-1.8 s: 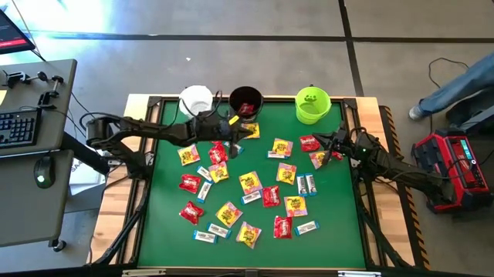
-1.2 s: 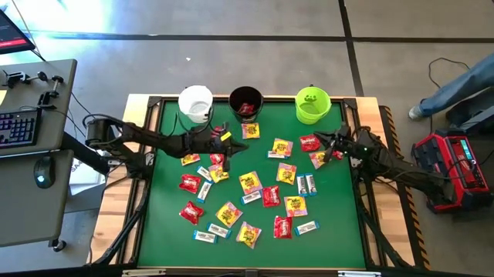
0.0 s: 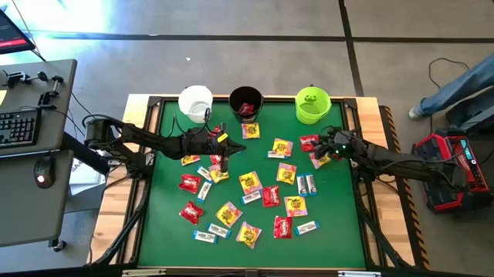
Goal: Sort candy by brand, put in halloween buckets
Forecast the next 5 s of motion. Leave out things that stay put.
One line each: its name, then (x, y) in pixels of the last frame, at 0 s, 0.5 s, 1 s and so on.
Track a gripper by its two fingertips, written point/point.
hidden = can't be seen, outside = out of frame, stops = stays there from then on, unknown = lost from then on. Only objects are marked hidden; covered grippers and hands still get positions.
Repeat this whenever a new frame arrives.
red Skittles packet: (310, 143) (307, 143) (304, 142) (303, 141) (302, 143) (300, 147) stops
robot's right gripper: (311, 142)/(319, 138) (313, 143)/(322, 141) (314, 145)/(315, 145) (304, 138)/(304, 138) (301, 135)/(301, 135) (297, 159)/(300, 152) (296, 161)/(298, 157) (295, 156)/(295, 156) (294, 149)/(294, 148) (303, 148)/(309, 143) (304, 145)/(310, 142)

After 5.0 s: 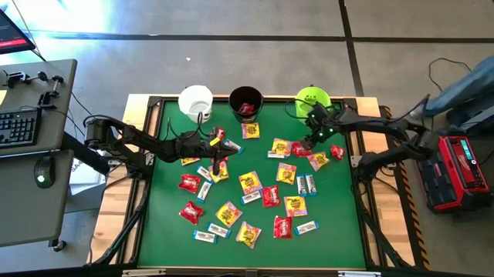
red Skittles packet: (301, 149) (299, 153) (297, 157) (291, 157) (283, 153) (283, 153) (283, 153) (282, 154) (279, 154) (273, 158) (266, 162)
robot's right gripper: (304, 145)/(310, 142) (301, 148)/(305, 146) (301, 149)/(301, 149) (293, 147)/(293, 147) (281, 138)/(281, 137) (288, 153)/(292, 147) (292, 155)/(297, 152) (287, 156)/(293, 154) (287, 151)/(288, 151) (283, 155)/(283, 155) (271, 147)/(271, 147)

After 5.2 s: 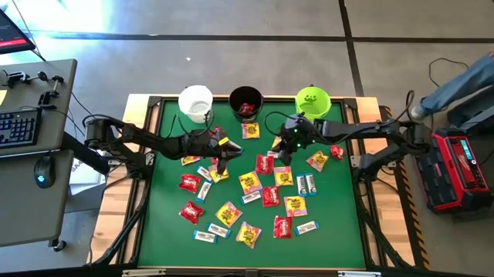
red Skittles packet: (265, 164) (265, 165) (265, 165) (263, 165) (262, 165) (261, 162) (260, 152) (257, 131) (251, 113) (247, 104) (245, 107)
robot's left gripper: (241, 151)/(242, 155) (250, 160)/(250, 160) (252, 159)/(254, 161) (254, 159)/(257, 163) (256, 159)/(258, 163) (257, 159)/(258, 160) (256, 152)/(256, 152) (251, 115)/(251, 115) (243, 99)/(243, 99) (242, 100)/(244, 101) (244, 99)/(247, 102)
robot's right gripper: (273, 152)/(273, 151) (274, 165)/(276, 163) (274, 165)/(274, 165) (271, 164)/(271, 164) (270, 164)/(270, 164) (270, 163)/(270, 163) (270, 163)/(270, 163) (270, 161)/(270, 161) (268, 160)/(268, 160) (268, 160)/(268, 160) (271, 158)/(273, 156)

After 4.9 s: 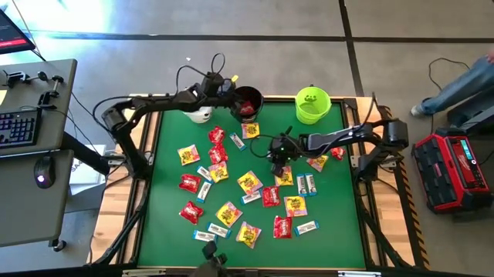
red Skittles packet: (271, 196) (271, 196) (271, 196) (271, 196) (271, 196) (271, 196) (271, 196) (271, 196) (271, 196) (271, 196) (268, 183)
robot's left gripper: (243, 98)/(246, 102) (247, 106)/(247, 107) (244, 121)/(244, 121) (241, 134)/(241, 134) (238, 137)/(238, 137) (240, 145)/(240, 145) (240, 150)/(240, 151) (240, 155)/(240, 155) stops
robot's right gripper: (269, 161)/(271, 157) (274, 151)/(274, 151) (268, 147)/(268, 147) (280, 147)/(280, 147) (300, 153)/(300, 153) (290, 169)/(292, 165) (276, 188)/(277, 179) (272, 202)/(271, 192) (275, 205)/(275, 190) (274, 201)/(274, 187) (273, 189)/(273, 178)

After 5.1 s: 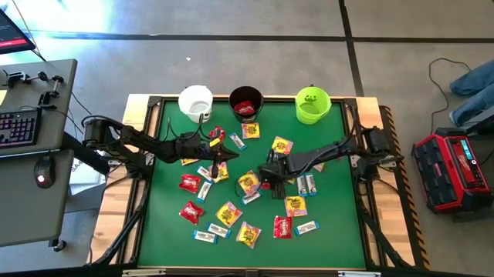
red Skittles packet: (267, 180) (265, 177) (262, 174) (261, 173) (261, 173) (262, 173) (262, 172) (260, 170) (256, 161) (250, 135) (244, 109)
robot's right gripper: (272, 183)/(273, 174) (270, 174)/(271, 163) (270, 181)/(270, 170) (267, 181)/(268, 170) (266, 186)/(265, 174) (261, 184)/(259, 176) (261, 184)/(259, 178) (259, 176)/(259, 176) (259, 159)/(259, 159) (254, 128)/(254, 128) (246, 98)/(246, 98)

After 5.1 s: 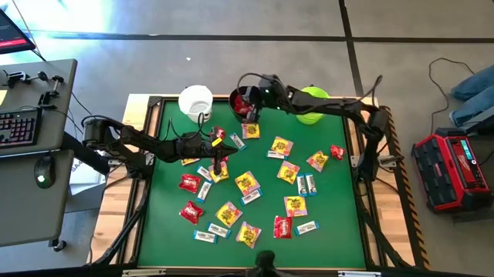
red Skittles packet: (190, 183) (190, 183) (190, 183) (190, 183) (190, 183) (190, 183) (190, 183) (192, 178) (192, 175) (190, 173) (188, 172)
robot's left gripper: (238, 151)/(238, 151) (237, 150)/(237, 150) (237, 146)/(237, 146) (234, 145)/(234, 145) (221, 155)/(221, 155) (202, 182)/(202, 184) (192, 187)/(191, 192) (188, 182)/(187, 188) (191, 180)/(191, 180) (205, 182)/(205, 183) (196, 175)/(196, 181)
robot's right gripper: (245, 98)/(245, 98) (248, 101)/(248, 101) (247, 104)/(249, 100) (242, 103)/(242, 102) (249, 123)/(249, 123) (270, 134)/(270, 134) (272, 135)/(272, 135) (272, 135)/(272, 135) (272, 135)/(272, 135) (269, 140)/(269, 140) (271, 145)/(273, 140)

